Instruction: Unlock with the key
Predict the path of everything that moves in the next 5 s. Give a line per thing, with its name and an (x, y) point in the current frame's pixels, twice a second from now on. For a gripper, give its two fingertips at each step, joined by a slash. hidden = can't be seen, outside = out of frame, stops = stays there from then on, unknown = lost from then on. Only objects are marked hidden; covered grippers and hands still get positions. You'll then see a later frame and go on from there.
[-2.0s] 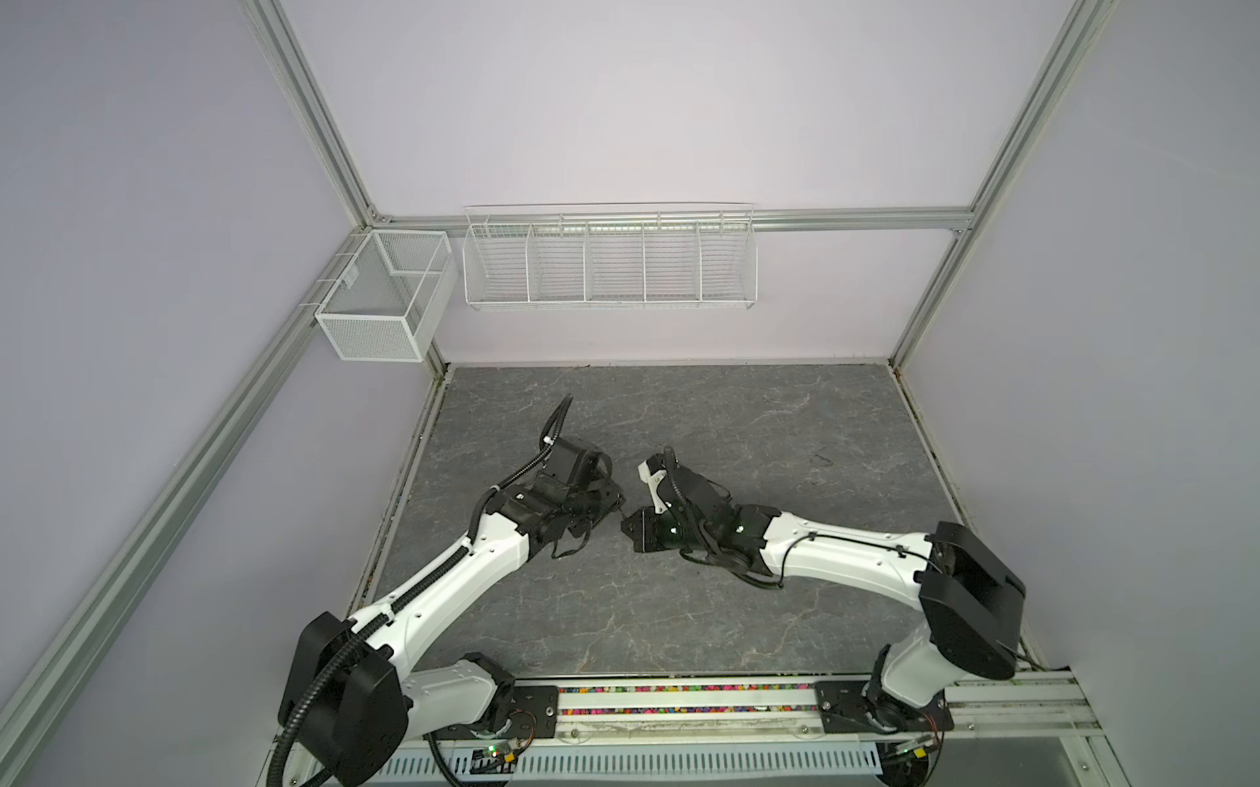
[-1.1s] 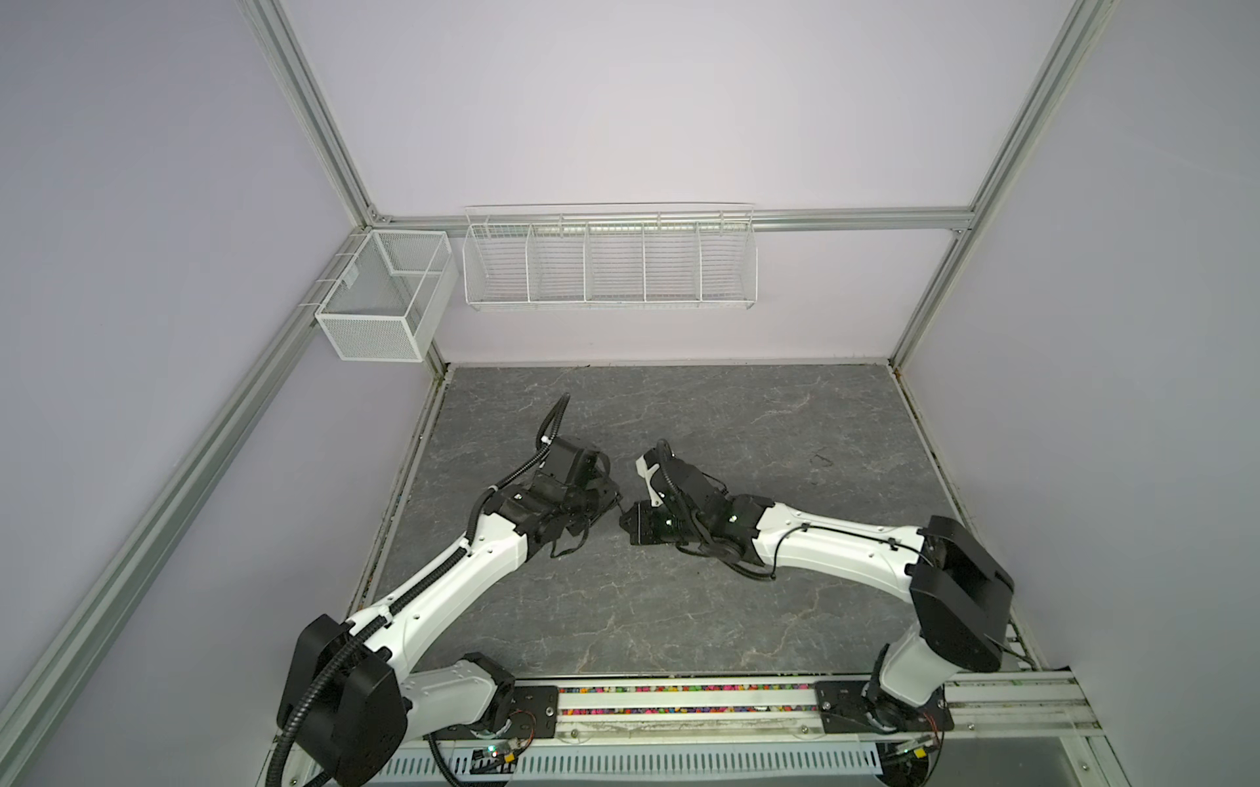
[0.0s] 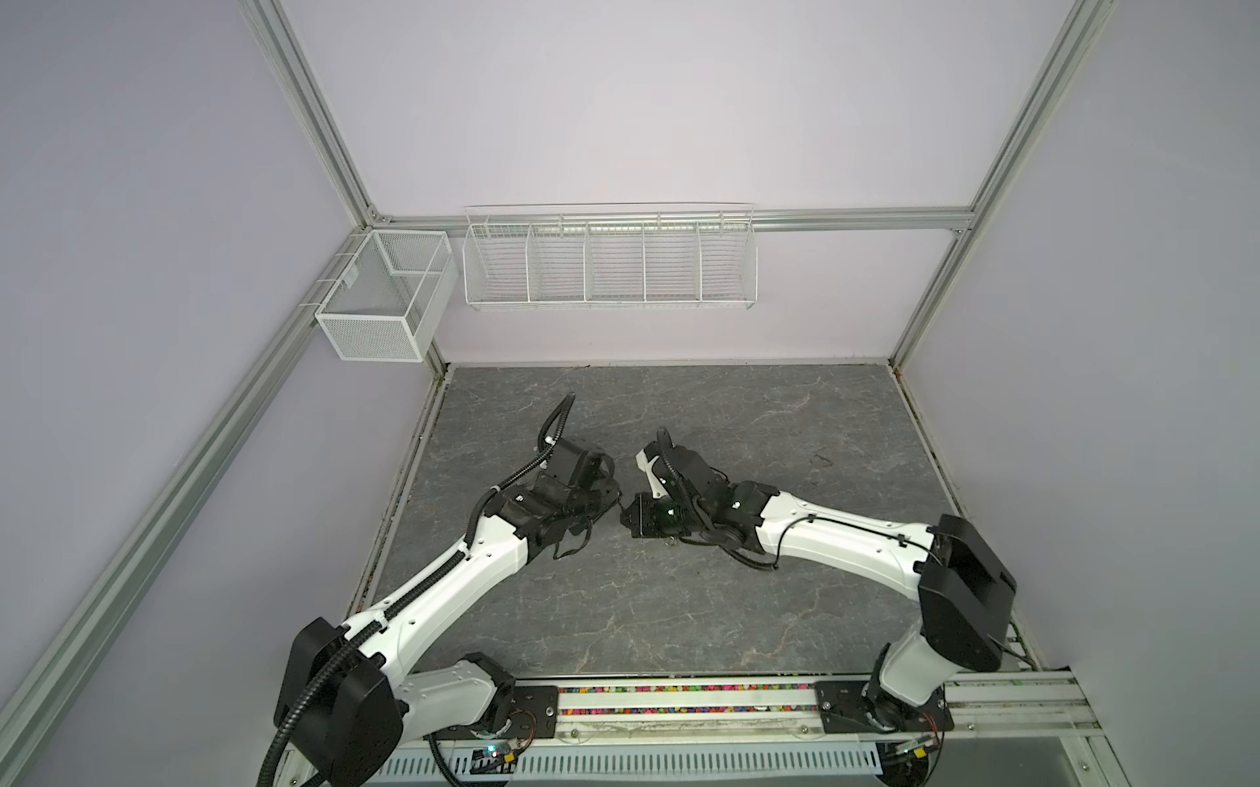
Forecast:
right gripper: (620, 512)/(622, 521) (616, 508)/(618, 519) (617, 503)/(619, 515) (618, 502)/(620, 515) (619, 500)/(621, 513) (620, 497)/(622, 509) (626, 494)/(628, 508) (624, 492)/(627, 511) (622, 491)/(627, 514) stops

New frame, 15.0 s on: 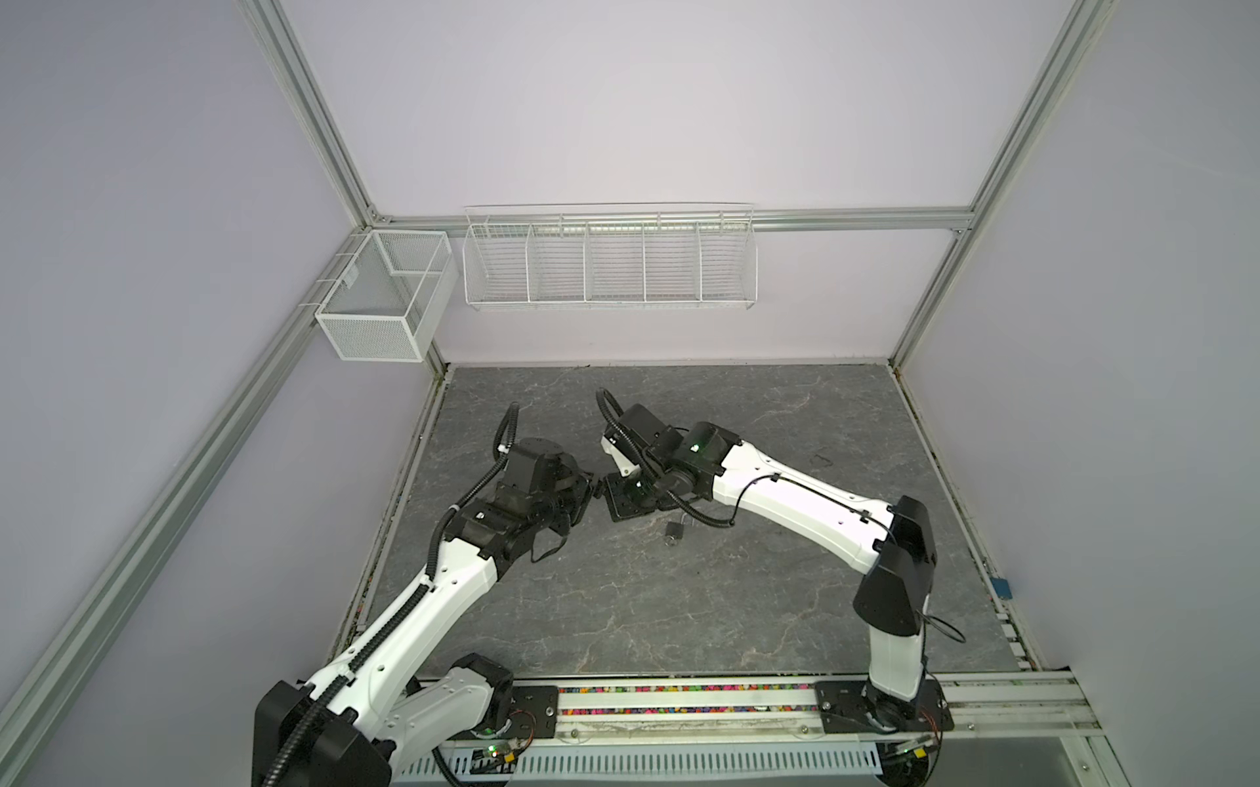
right gripper: (601, 486)/(606, 510) (603, 486)/(608, 508) (603, 489)/(607, 508) (600, 493)/(604, 508) (599, 490)/(604, 507) (601, 488)/(605, 506) (601, 490)/(608, 506) (602, 488)/(605, 499) (609, 488)/(618, 501) (628, 480)/(644, 498) (610, 476)/(625, 498)

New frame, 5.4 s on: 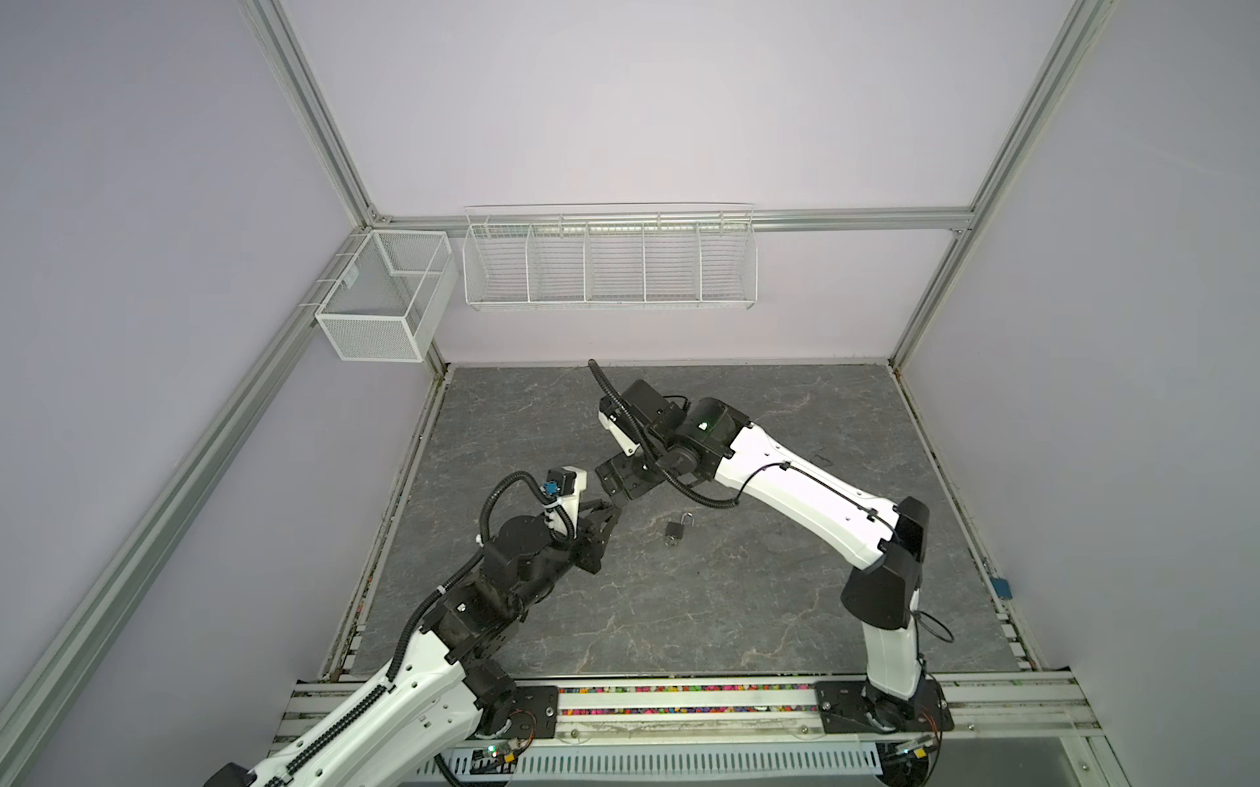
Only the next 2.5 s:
small black padlock with key: (612, 512) (616, 512) (610, 517) (612, 540) (602, 549) (602, 549)
left gripper: (608, 508)/(616, 514) (612, 508)/(620, 515) (606, 515)/(614, 521) (608, 540)/(628, 538) (592, 548)/(622, 543) (441, 510)/(482, 510)
right gripper: (596, 472)/(610, 498) (612, 468)/(628, 498) (687, 468)/(697, 500) (797, 462)/(797, 488) (825, 463)/(825, 486) (831, 470)/(829, 494)

